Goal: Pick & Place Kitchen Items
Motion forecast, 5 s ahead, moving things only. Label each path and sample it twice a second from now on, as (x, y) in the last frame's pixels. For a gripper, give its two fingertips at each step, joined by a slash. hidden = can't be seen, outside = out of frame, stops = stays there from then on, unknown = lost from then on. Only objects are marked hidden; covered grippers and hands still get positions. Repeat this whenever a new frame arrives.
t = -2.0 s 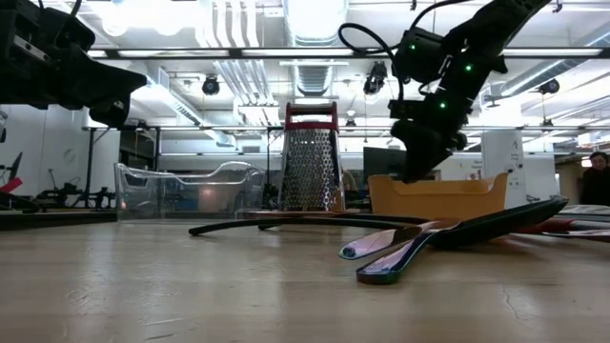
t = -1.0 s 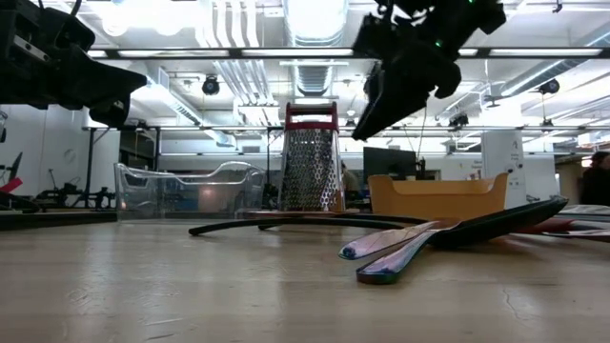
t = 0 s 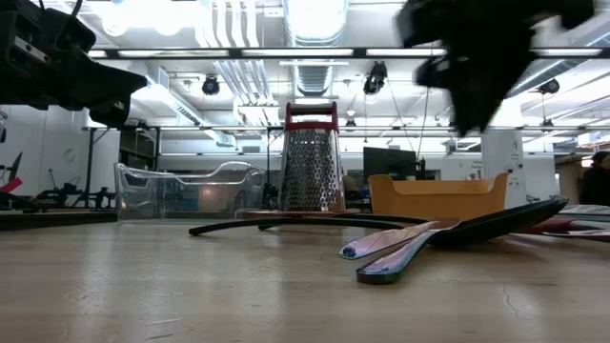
robot's left gripper: (141, 93)/(140, 93) (141, 93)/(140, 93) (141, 93)/(140, 93) (141, 93)/(140, 93) (143, 86)/(143, 85) (150, 13)/(150, 12) (230, 67)/(232, 60) (310, 122)/(329, 101) (320, 193)/(345, 186) (313, 223)/(337, 222) (315, 229)/(319, 229)
robot's right gripper: (488, 133)/(471, 138) (577, 133)/(548, 137) (572, 133)/(545, 139) (481, 126)/(474, 126) (450, 66)/(450, 66) (442, 46)/(442, 46) (446, 31)/(446, 31) (479, 53)/(479, 53) (486, 65)/(486, 65) stops

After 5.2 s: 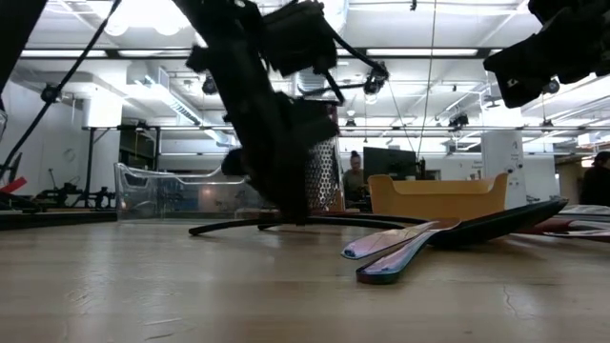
copper-tinted table knife: (297, 213) (219, 130) (188, 144) (187, 186) (192, 212) (193, 219) stops
iridescent table knife: (398, 237) (398, 237) (398, 237) (398, 237) (398, 237) (398, 237) (398, 237) (403, 236) (415, 232) (427, 228) (431, 228)
iridescent table knife: (412, 250) (412, 250) (412, 250) (412, 250) (412, 250) (412, 250) (412, 250) (415, 250) (423, 251) (430, 251) (436, 252)
black slotted spatula: (391, 225) (391, 225) (391, 225) (391, 225) (391, 225) (391, 225) (391, 225) (394, 225) (402, 225) (410, 225) (416, 225)
robot's left gripper: (300, 217)/(303, 217) (205, 120)/(206, 122) (176, 150)/(176, 152) (179, 177)/(177, 180) (185, 173)/(182, 179) (238, 117)/(244, 115) (310, 76)/(320, 48) (351, 194)/(369, 160) (385, 209)/(414, 160) (398, 184)/(429, 123) (400, 218)/(435, 164)

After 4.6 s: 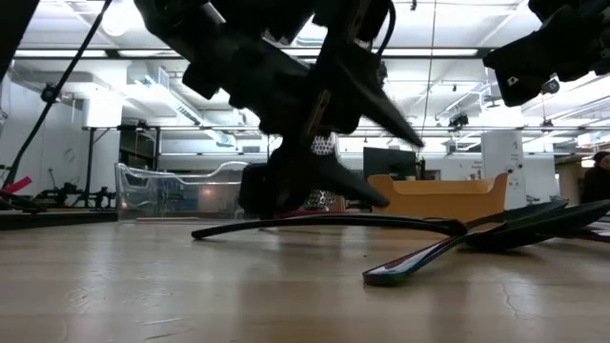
iridescent table knife: (429, 228) (432, 228) (435, 228) (435, 228) (435, 228) (431, 224) (416, 207) (400, 189) (356, 211) stops
iridescent table knife: (432, 252) (437, 252) (441, 252) (442, 253) (443, 253) (435, 247) (390, 213) (345, 180) (323, 227) (314, 234) (320, 235)
black slotted spatula: (412, 225) (417, 225) (421, 226) (421, 226) (421, 226) (425, 226) (441, 228) (458, 229) stops
robot's left gripper: (391, 197)/(424, 140) (405, 213)/(440, 157) (418, 176)/(450, 116) (397, 151)/(435, 120) (420, 203)/(468, 181) (422, 251)/(467, 241) (426, 242)/(434, 240) (359, 170)/(363, 169) (325, 234)/(329, 234) (317, 226)/(327, 224) (321, 227)/(326, 226)
robot's right gripper: (485, 62)/(485, 62) (484, 61)/(484, 61) (484, 61)/(484, 61) (484, 62)/(484, 62) (485, 71)/(485, 71) (481, 80)/(481, 80) stops

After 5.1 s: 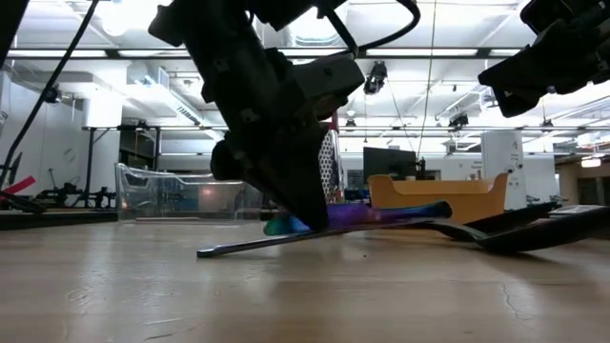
iridescent table knife: (357, 216) (290, 180) (223, 143) (195, 149) (193, 184) (191, 218) stops
iridescent table knife: (322, 235) (332, 240) (343, 246) (347, 248) (347, 248) (347, 248) (347, 248) (347, 248) (347, 248) (347, 248) (351, 244)
robot's left gripper: (324, 226)/(326, 225) (332, 186)/(332, 186) (200, 128)/(200, 128) (149, 139)/(149, 139) (164, 164)/(164, 164) (175, 156)/(176, 162) (221, 91)/(230, 86) outside outside outside outside
robot's right gripper: (480, 80)/(480, 80) (481, 80)/(481, 80) (481, 80)/(481, 80) (479, 74)/(479, 74) (478, 75)/(478, 75) (469, 70)/(469, 70) (446, 62)/(431, 77) (434, 159)/(408, 164) (379, 242)/(364, 232) (402, 273)/(389, 265) (407, 277)/(400, 272)

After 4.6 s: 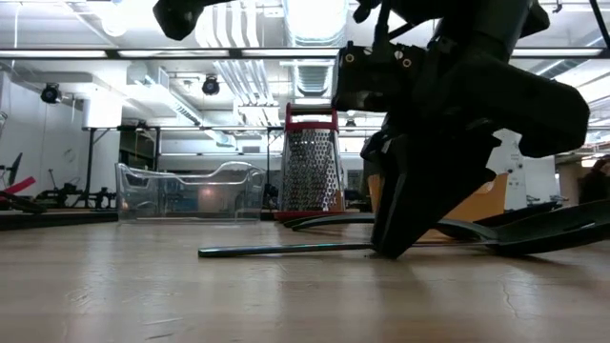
iridescent table knife: (347, 248) (352, 243) (356, 238) (356, 199) (346, 189) (332, 177) (332, 179) (330, 175) (274, 141) (212, 129) (194, 170)
robot's left gripper: outside outside (244, 11)/outside (254, 108)/(259, 77) (260, 168)/(270, 135) (261, 193)/(271, 158) (263, 176)/(265, 168) (266, 177)/(266, 174) (216, 126)/(217, 125) (174, 128)/(175, 128) (164, 154)/(164, 155)
robot's right gripper: (406, 278)/(396, 271) (401, 266)/(395, 262) (393, 243)/(387, 239) (385, 205)/(380, 202) (374, 194)/(369, 191) (362, 181)/(358, 178) (361, 180)/(356, 177) (362, 170)/(359, 168) (402, 98)/(399, 99) (414, 123)/(411, 124) (417, 125)/(415, 125)

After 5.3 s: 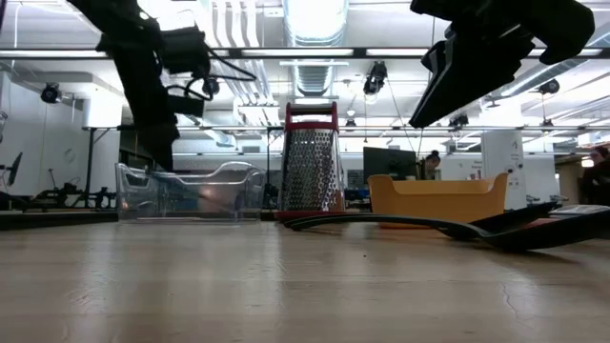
iridescent table knife: (187, 192) (185, 205) (183, 217) stops
iridescent table knife: hidden hidden hidden hidden hidden hidden (506, 58) (432, 70) (408, 76) (408, 71) (326, 117)
black slotted spatula: (459, 229) (459, 229) (459, 229) (459, 229) (459, 229) (450, 227) (440, 225) stops
robot's left gripper: (167, 167)/(168, 169) (191, 133)/(197, 133) (236, 58)/(240, 44) (244, 56)/(247, 39) (245, 56)/(249, 39) (256, 39)/(257, 14) (317, 43)/(321, 4) (355, 68)/(362, 27) (357, 81)/(364, 50) (356, 72)/(356, 71) (276, 116)/(276, 116)
robot's right gripper: (419, 126)/(415, 126) (563, 157)/(538, 161) outside outside outside outside (545, 85)/(538, 85) (459, 92)/(454, 91) (439, 95)/(435, 93) (433, 92)/(425, 88) (444, 82)/(425, 74)

